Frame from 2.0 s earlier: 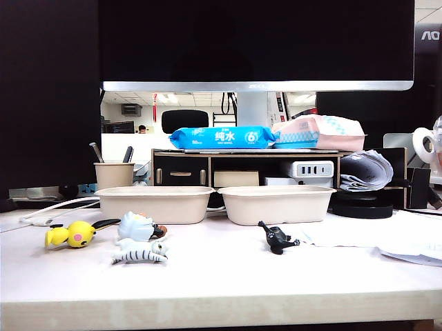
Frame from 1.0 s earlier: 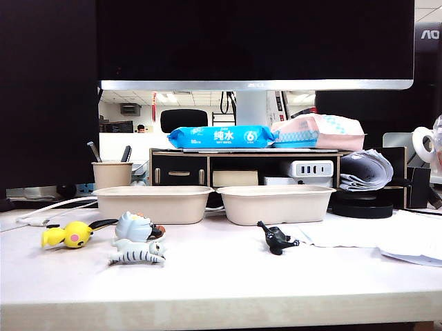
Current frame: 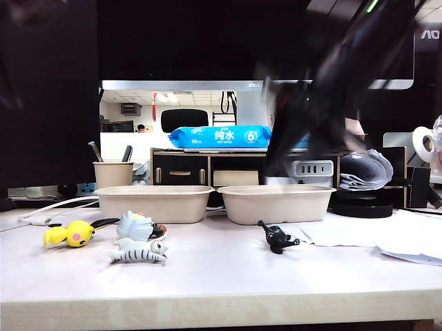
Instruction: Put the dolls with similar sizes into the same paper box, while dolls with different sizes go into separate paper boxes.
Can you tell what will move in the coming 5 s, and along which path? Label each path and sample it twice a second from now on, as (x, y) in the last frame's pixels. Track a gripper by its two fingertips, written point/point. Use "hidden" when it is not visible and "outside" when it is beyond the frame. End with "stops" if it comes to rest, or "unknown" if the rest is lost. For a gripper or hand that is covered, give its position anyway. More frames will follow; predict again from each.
black cat figurine: (278, 239) (279, 239) (279, 237) (271, 215) (264, 198) (260, 188) hidden hidden hidden hidden hidden
white striped cat figurine: (139, 252) (139, 252) (139, 252) (139, 252) (139, 252) (139, 252) (139, 252) (139, 252) (141, 248) (150, 248) (151, 248)
robot's left gripper: (14, 109)/(15, 108) (59, 131)/(60, 130) (67, 133)/(70, 131) (69, 136)/(72, 135) (95, 167)/(97, 166) (115, 230)/(122, 231) (126, 237)/(138, 239) (155, 258)/(166, 269) (159, 261)/(166, 267) (180, 238)/(188, 240) (179, 192)/(185, 194)
robot's right gripper: (263, 169)/(274, 175) (253, 227)/(292, 235) (257, 241)/(289, 246) (267, 239)/(279, 240) (234, 144)/(244, 147) (255, 160)/(276, 164) (246, 152)/(266, 159) (248, 154)/(268, 160) (252, 137)/(272, 143) (257, 125)/(276, 132) (271, 113)/(291, 120)

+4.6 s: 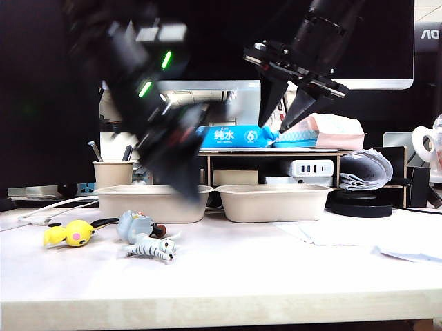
white striped cat figurine: (151, 248) (152, 248) (152, 248) (153, 248) (166, 239) (203, 197) (240, 154) (252, 181) hidden hidden hidden
robot's left gripper: (197, 213)/(206, 213) (164, 199)/(170, 202) (152, 223)/(154, 231) (152, 247)/(154, 255) (151, 256)/(152, 261) (179, 245)/(180, 247) (238, 160)/(241, 161) (240, 186)/(256, 198) (211, 114)/(238, 130) (13, 175)/(43, 187) outside
robot's right gripper: (258, 127)/(278, 134) (272, 113)/(292, 119) (273, 113)/(293, 119) (272, 112)/(292, 118) (274, 112)/(293, 118) (278, 111)/(298, 116) (305, 106)/(325, 112) (314, 93)/(335, 98) (307, 91)/(328, 99) (190, 147)/(210, 158) (128, 199)/(160, 203)

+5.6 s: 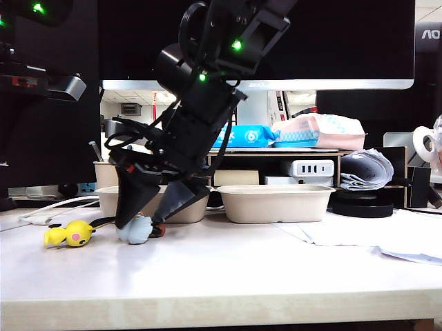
pale blue-haired doll with basketball: (139, 228) (132, 228) (122, 227) (112, 226) (112, 225) (112, 223) (107, 207) (123, 175) (161, 165) (169, 204) hidden
yellow Pichu doll: (78, 234) (76, 233) (76, 233) (75, 233) (75, 233) (70, 234) (57, 237) (47, 239) (44, 239) (47, 239) (50, 238)
robot's left gripper: outside outside/(3, 167) outside/(3, 167) outside/(1, 167) outside outside outside outside outside/(25, 184) (5, 223)/(39, 230) (24, 254)/(47, 259)
robot's right gripper: (115, 230)/(150, 228) (109, 234)/(146, 231) (105, 248)/(148, 239) (97, 237)/(140, 229) (96, 224)/(136, 212) (85, 242)/(124, 228) (81, 243)/(105, 235) (96, 165)/(118, 162) (159, 170)/(180, 166) (158, 150)/(179, 150) (161, 138)/(182, 139)

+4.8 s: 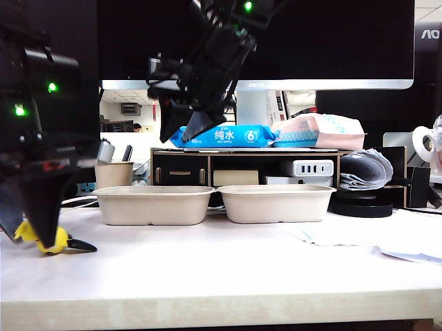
yellow Pichu doll: (52, 239) (56, 231) (89, 205) (118, 159) (134, 189) hidden hidden hidden hidden hidden hidden
robot's left gripper: (22, 248)/(50, 252) (39, 252)/(53, 254) (75, 233)/(84, 233) (121, 166)/(130, 166) (117, 183)/(148, 180) (135, 114)/(136, 113) outside outside outside outside outside
robot's right gripper: (160, 142)/(181, 143) (163, 140)/(184, 141) (178, 116)/(198, 118) (202, 118)/(222, 120) (209, 110)/(229, 113) (231, 74)/(232, 74) outside outside outside stops

